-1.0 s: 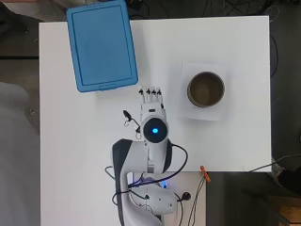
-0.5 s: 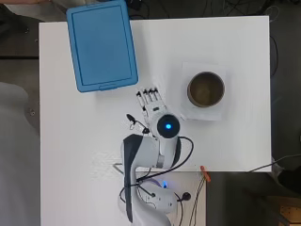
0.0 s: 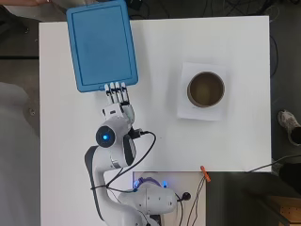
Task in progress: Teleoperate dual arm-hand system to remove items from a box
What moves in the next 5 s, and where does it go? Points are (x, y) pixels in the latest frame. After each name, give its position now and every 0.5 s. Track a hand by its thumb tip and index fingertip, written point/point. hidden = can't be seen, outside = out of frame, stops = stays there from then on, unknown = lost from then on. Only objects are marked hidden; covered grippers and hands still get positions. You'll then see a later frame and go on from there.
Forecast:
blue plastic lid: (102, 46) (101, 46) (101, 46) (91, 30) (83, 27) (50, 95) (58, 151) (59, 134) (56, 122) stops
five-fingered robot hand: (104, 111)/(106, 85) (103, 100)/(104, 80) (103, 89)/(101, 75) (81, 59)/(73, 49) (83, 51)/(71, 45) (49, 94)/(39, 88) (50, 165)/(41, 155) (52, 149)/(47, 116) (72, 105)/(78, 78) (95, 67)/(100, 46) (103, 62)/(106, 47)

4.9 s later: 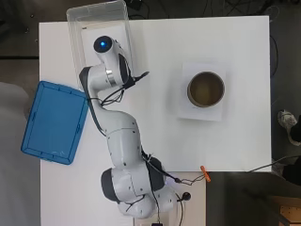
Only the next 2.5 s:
five-fingered robot hand: (103, 62)/(106, 47) (103, 61)/(109, 44) (104, 57)/(108, 48) (145, 69)/(146, 60) (185, 80)/(184, 73) (209, 87)/(207, 80)

